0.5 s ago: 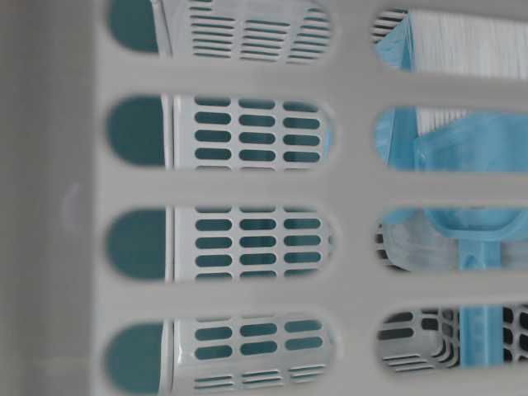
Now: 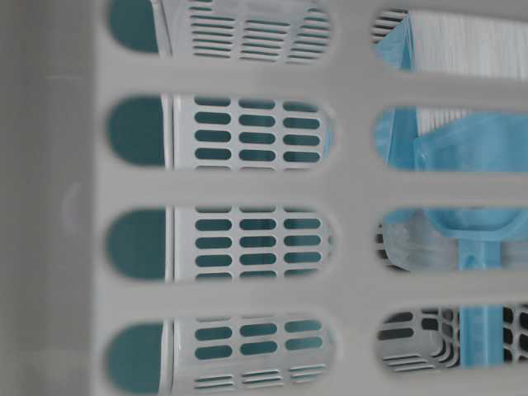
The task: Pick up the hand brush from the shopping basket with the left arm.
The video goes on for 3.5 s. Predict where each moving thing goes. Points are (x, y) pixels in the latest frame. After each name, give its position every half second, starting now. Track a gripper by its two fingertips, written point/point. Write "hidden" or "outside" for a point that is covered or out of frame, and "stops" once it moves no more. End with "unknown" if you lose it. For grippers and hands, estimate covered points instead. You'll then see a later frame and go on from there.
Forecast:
black robot gripper: outside outside outside (370, 359)/(362, 325) (430, 365)/(425, 322) (491, 372)/(487, 319) (526, 375)/(525, 318) outside

